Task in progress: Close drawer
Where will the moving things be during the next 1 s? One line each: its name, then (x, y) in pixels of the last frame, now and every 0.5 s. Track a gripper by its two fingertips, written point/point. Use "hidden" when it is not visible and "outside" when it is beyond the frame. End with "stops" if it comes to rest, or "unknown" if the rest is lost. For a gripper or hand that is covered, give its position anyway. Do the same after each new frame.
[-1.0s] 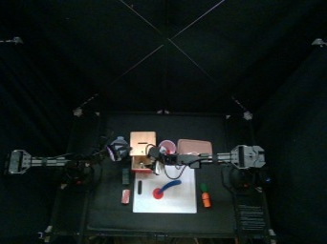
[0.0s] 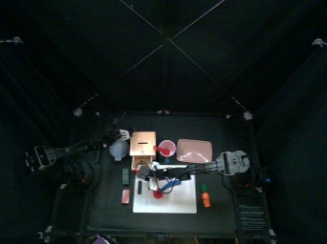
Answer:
wooden drawer with red front: (143, 162) (143, 161) (143, 153)
robot's left gripper: (134, 129)/(137, 129) (142, 130)/(144, 130) (142, 130)/(144, 131)
robot's right gripper: (142, 181)/(143, 176) (142, 179)/(142, 175) (140, 172)/(140, 168)

